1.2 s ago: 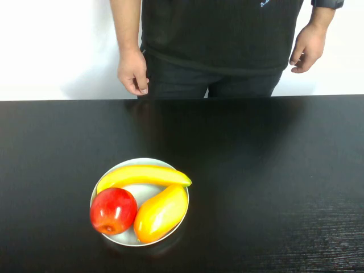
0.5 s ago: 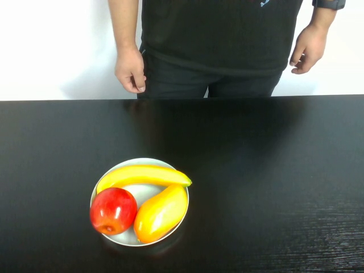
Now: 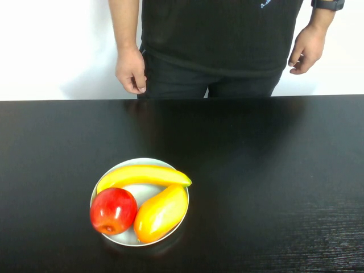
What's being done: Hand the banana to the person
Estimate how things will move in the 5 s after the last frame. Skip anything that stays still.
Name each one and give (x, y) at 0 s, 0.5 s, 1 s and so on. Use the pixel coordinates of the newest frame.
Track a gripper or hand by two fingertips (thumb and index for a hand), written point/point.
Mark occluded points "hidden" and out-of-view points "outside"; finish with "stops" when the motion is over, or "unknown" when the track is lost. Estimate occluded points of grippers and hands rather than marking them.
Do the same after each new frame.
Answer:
yellow banana: (140, 176) (140, 176) (140, 176) (140, 176) (140, 176) (140, 176) (140, 176) (139, 175) (137, 152) (148, 109) (168, 62)
hand on the left: (143, 90)/(138, 93) (143, 90)/(138, 93) (143, 90)/(139, 93) (143, 90)/(139, 93) (142, 90)/(138, 93) (142, 90)/(137, 93) (142, 90)/(136, 93) (142, 89)/(136, 92) (141, 88)/(136, 91) (143, 97)/(159, 105) (148, 115)/(200, 130)
hand on the right: (290, 65)/(291, 72) (289, 64)/(289, 71) (288, 64)/(288, 71) (288, 63)/(289, 71) (288, 64)/(288, 71) (289, 65)/(289, 71) (289, 65)/(289, 71) (290, 65)/(290, 71) (289, 64)/(290, 71) (292, 62)/(292, 68) (297, 58)/(296, 64)
robot's left gripper: outside outside (4, 197)/(4, 197) (93, 148)/(93, 148) (130, 162)/(130, 166) (144, 158)/(142, 180) (146, 165)/(143, 186) (149, 171)/(148, 183) (144, 150)/(141, 164) (160, 67)/(158, 85) (177, 50)/(175, 68)

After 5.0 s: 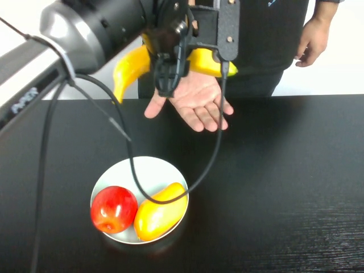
yellow banana: (168, 62) (189, 78) (189, 84) (188, 92) (184, 95) (179, 94) stops
hand on the left: (148, 115)/(200, 130) (147, 113)/(193, 126) (137, 109)/(181, 115) (136, 99)/(176, 116) (157, 99)/(176, 102) (151, 97)/(169, 98) (148, 95)/(168, 96) (151, 95)/(170, 96) (151, 95)/(171, 95) (150, 95)/(169, 95) (148, 95)/(168, 96)
robot's left gripper: (177, 50)/(175, 68) (195, 68)/(195, 85) (193, 60)/(198, 91) (188, 44)/(196, 79) (175, 30)/(186, 66) (113, 98)/(114, 99) (64, 171)/(64, 171) (70, 169)/(70, 169) outside outside outside

